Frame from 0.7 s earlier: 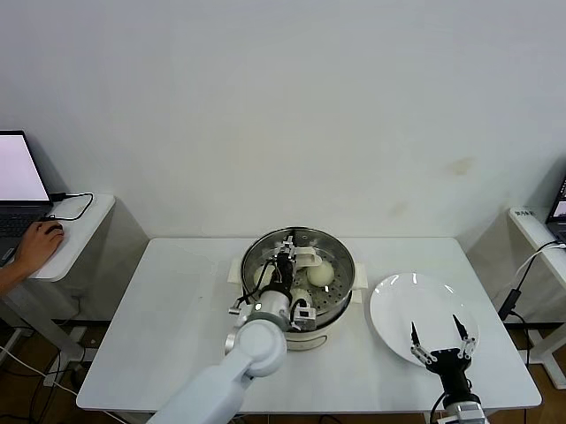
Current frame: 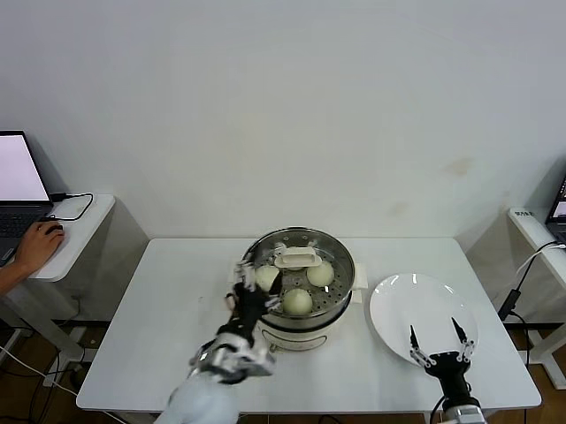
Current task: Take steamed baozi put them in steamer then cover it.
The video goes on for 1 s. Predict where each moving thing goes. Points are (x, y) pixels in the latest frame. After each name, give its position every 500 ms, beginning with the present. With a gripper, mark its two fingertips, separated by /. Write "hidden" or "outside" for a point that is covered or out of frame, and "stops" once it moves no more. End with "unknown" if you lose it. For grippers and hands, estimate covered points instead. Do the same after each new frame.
left gripper: (251, 254)/(281, 270) (169, 292)/(212, 299) (143, 337)/(186, 336)
right gripper: (411, 325)/(452, 317) (408, 337)/(448, 328) (394, 352)/(434, 342)

